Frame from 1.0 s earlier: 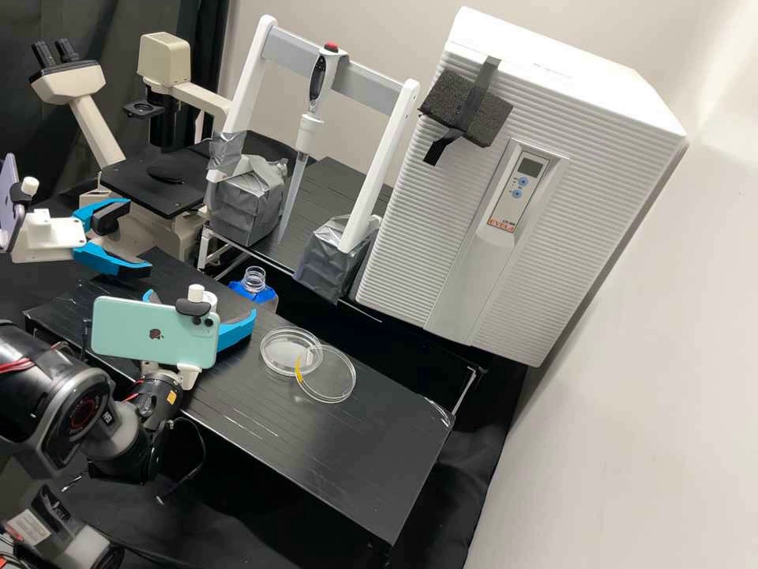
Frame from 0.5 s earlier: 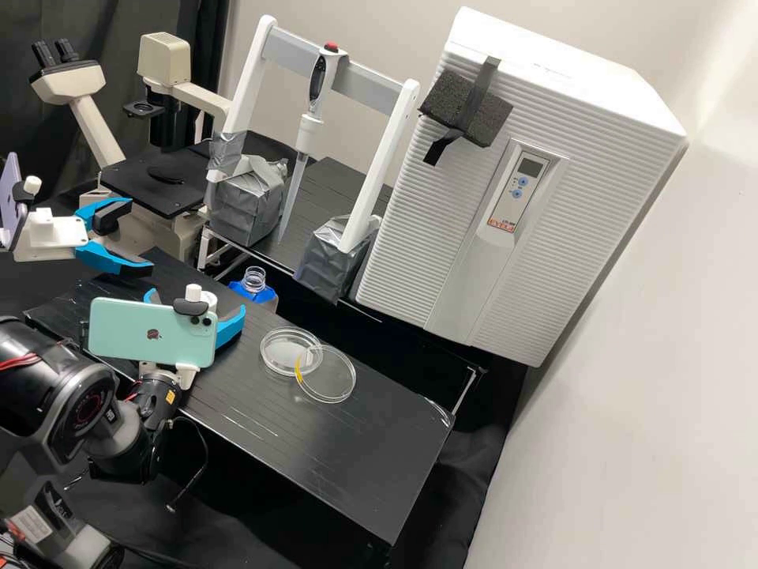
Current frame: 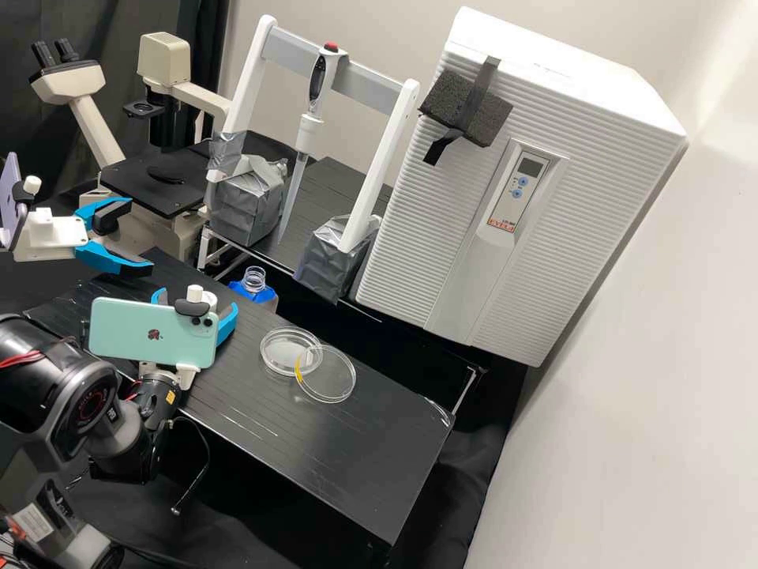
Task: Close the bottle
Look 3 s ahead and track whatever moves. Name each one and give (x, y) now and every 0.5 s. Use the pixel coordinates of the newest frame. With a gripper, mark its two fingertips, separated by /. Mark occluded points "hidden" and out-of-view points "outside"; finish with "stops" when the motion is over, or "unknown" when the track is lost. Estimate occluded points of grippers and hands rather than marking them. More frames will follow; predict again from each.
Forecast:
white bottle cap: (205, 303) (205, 303) (203, 303) (207, 294) (223, 276) (238, 258) (248, 261)
robot's right gripper: (216, 302)/(186, 296) (216, 302)/(186, 296) (216, 302)/(186, 296) (216, 301)/(185, 295) (243, 269)/(213, 264) (255, 252)/(227, 247) (264, 264)/(237, 259)

